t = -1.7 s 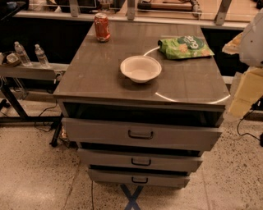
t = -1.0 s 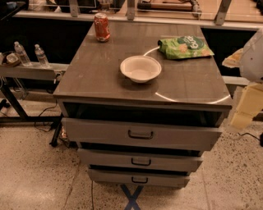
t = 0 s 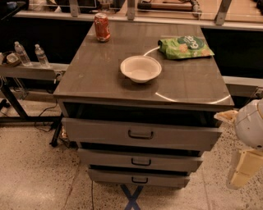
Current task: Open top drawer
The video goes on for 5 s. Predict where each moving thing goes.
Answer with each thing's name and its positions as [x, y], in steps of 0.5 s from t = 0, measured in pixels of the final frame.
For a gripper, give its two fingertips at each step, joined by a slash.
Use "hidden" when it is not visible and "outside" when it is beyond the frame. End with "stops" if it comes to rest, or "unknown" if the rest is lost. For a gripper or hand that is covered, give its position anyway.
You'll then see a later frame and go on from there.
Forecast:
grey wooden drawer with black handle: [141, 126] [141, 126] [141, 126] [141, 126] [141, 126] [141, 126] [141, 129] [141, 139] [141, 142] stops
robot gripper with yellow fingers: [215, 116]/[233, 187] [206, 120]/[220, 188] [195, 120]/[205, 183] [183, 119]/[189, 176] [171, 118]/[173, 169] [169, 121]/[170, 163] [169, 128]/[168, 153] [173, 148]/[173, 157] [181, 142]/[182, 175] [186, 129]/[189, 182] [180, 129]/[181, 158]

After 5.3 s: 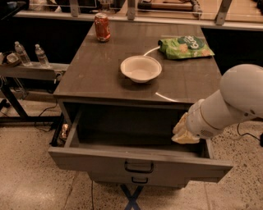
grey wooden drawer with black handle: [141, 143] [141, 143] [141, 143] [141, 143] [141, 145] [140, 147] [140, 148] [140, 156] [140, 158] stops
robot gripper with yellow fingers: [173, 132]/[173, 139] [167, 134]/[166, 138] [163, 135]/[163, 139] [164, 138]/[163, 142] [168, 147]/[168, 151] [171, 154]/[171, 158] [171, 158]/[171, 162] [172, 167]/[172, 171] [173, 179]/[173, 184] [174, 179]/[174, 184] [180, 163]/[181, 168]

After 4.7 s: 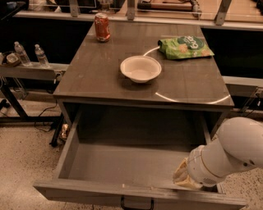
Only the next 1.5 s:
robot gripper with yellow fingers: [173, 177]/[174, 182] [184, 156]/[184, 161] [206, 129]/[207, 133] [240, 103]/[240, 107]

